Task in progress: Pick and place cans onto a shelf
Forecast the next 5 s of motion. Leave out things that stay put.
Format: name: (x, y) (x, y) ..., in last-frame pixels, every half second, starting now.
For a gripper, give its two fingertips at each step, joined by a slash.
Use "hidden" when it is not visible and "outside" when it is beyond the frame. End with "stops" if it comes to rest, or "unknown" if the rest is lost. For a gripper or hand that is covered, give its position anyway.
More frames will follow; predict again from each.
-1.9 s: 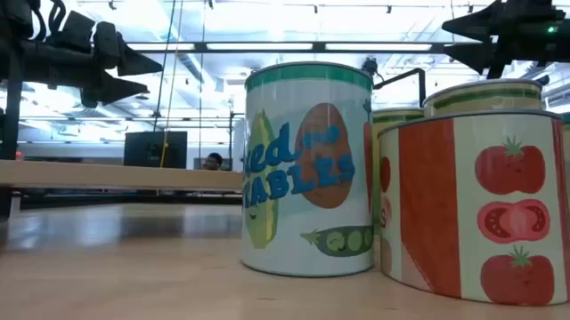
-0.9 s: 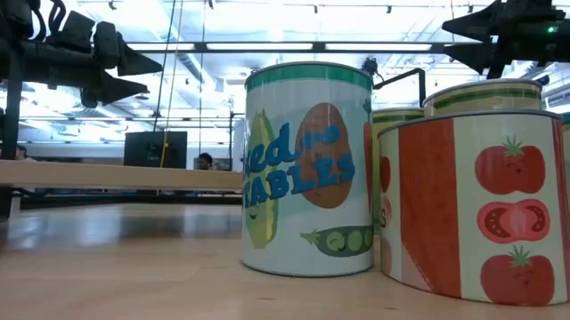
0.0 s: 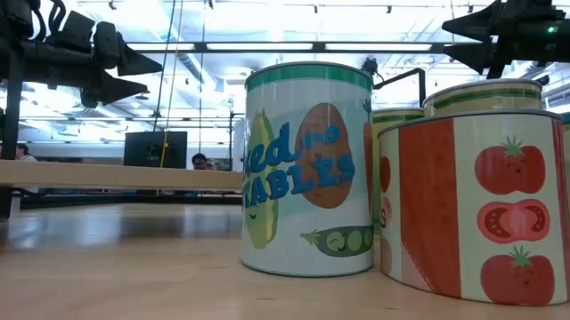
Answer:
robot's left gripper: (150, 89)/(164, 70) (150, 89)/(164, 70) (152, 85)/(162, 55) (152, 89)/(162, 57) (164, 81)/(161, 44) (181, 61)/(161, 18) (212, 55)/(195, 7) (269, 51)/(262, 5) (314, 79)/(317, 44) (324, 128)/(318, 114) (369, 143)/(367, 126)
robot's right gripper: (440, 27)/(442, 49) (440, 27)/(442, 49) (440, 27)/(442, 49) (440, 27)/(442, 49) (440, 27)/(442, 49) (440, 27)/(442, 49) (446, 11)/(446, 37) (436, 19)/(431, 42) (431, 16)/(429, 33) stops

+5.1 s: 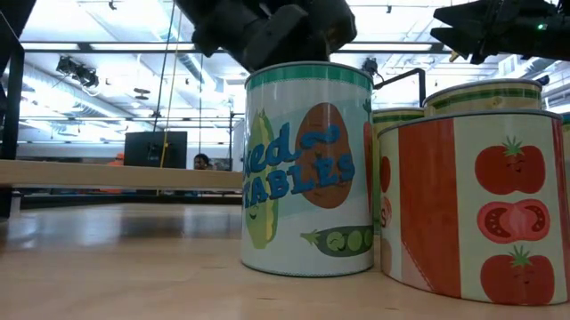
yellow can with green stripe: (394, 172) (396, 170) (398, 169) (395, 135) hidden hidden hidden hidden hidden hidden hidden
robot's left gripper: (375, 143)/(373, 128) (401, 142)/(403, 125) (406, 140)/(411, 120) (402, 108)/(407, 81) (346, 77)/(346, 57) (319, 122)/(318, 112) (320, 130)/(318, 119) (317, 135)/(316, 126) (319, 132)/(318, 122) (319, 131)/(320, 123) (320, 131)/(323, 122)

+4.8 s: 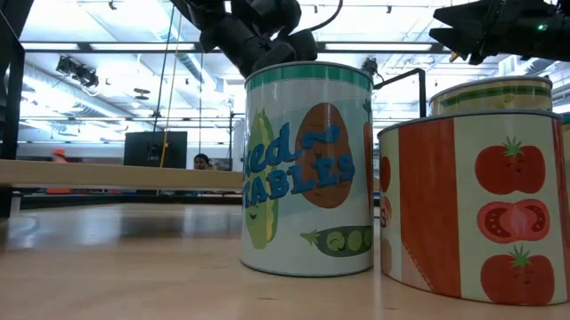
robot's left gripper: (319, 132)/(321, 123) (323, 127)/(324, 121) (321, 123)/(322, 117) (325, 107)/(327, 98) (326, 103)/(328, 93) (327, 59)/(328, 31) (319, 59)/(330, 31) (299, 103)/(303, 86) (314, 126)/(322, 123) (304, 145)/(311, 148) (331, 127)/(341, 126)
robot's right gripper: (431, 15)/(428, 32) (431, 15)/(428, 32) (431, 15)/(428, 32) (431, 15)/(428, 32) (431, 15)/(428, 32) (431, 14)/(428, 31) (421, 12)/(413, 30) (414, 13)/(408, 30) stops

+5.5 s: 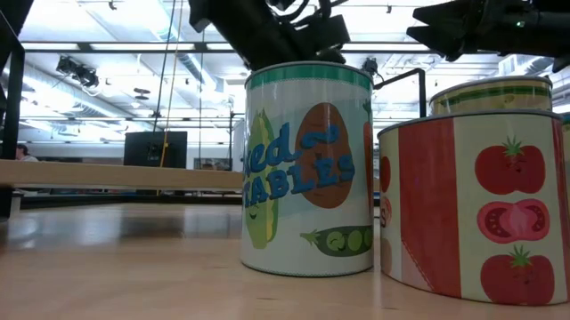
white mixed vegetables can: (308, 169) (308, 169) (308, 169) (308, 169) (308, 169) (308, 169) (308, 169) (308, 169) (301, 168) (296, 168) (296, 168)
pale yellow pears can: (492, 165) (492, 165) (492, 165) (492, 165) (492, 165) (492, 165) (492, 165) (492, 165) (498, 165) (505, 164) (517, 158)
robot's left gripper: (338, 139)/(350, 142) (332, 143)/(345, 146) (360, 93)/(371, 81) (373, 66)/(390, 31) (396, 38)/outside (391, 48)/(415, 9) (439, 68)/(476, 25) (436, 93)/(453, 70) (431, 158)/(446, 159) (484, 137)/(502, 124) (495, 127)/(518, 112)

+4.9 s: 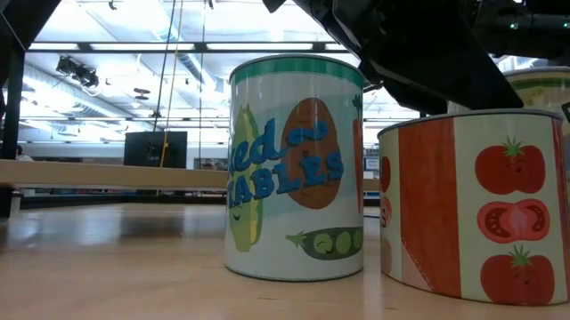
pale yellow pears can: (517, 158) (517, 158) (520, 155) (500, 131) (448, 113) (365, 110) (344, 127) (344, 132) (343, 135) (340, 136) hidden
robot's left gripper: (496, 128)/(518, 112) (498, 124)/(522, 108) (512, 124)/(542, 106) (511, 126)/(538, 109) (436, 58)/(444, 29) (366, 97)/(366, 81) (349, 109)/(352, 100) (344, 110)/(354, 104) (352, 92)/(357, 98) (351, 78)/(355, 98) (360, 77)/(370, 92)

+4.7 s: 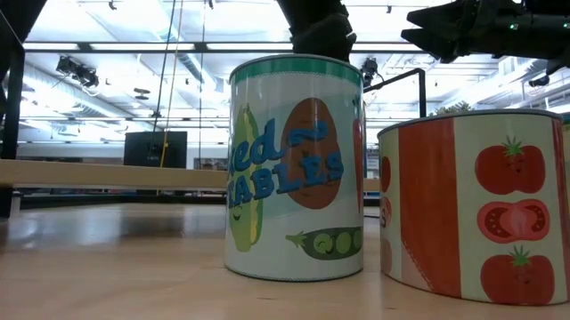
robot's left gripper: (348, 81)/(355, 100) (362, 67)/(372, 76) (313, 57)/(314, 60) (287, 71)/(284, 77) (279, 44)/(279, 44) (254, 42)/(251, 39) (225, 37)/(222, 30) (203, 18)/(199, 3) (199, 18)/(191, 2) (198, 22)/(190, 5) (198, 23)/(190, 5)
robot's right gripper: (405, 17)/(400, 33) (402, 26)/(396, 41) (400, 23)/(389, 43) (391, 28)/(389, 44) (409, 61)/(409, 74) (439, 98)/(451, 114) (457, 130)/(483, 142) (467, 143)/(504, 149) (489, 162)/(527, 162) (503, 162)/(531, 161) (506, 162)/(523, 162)

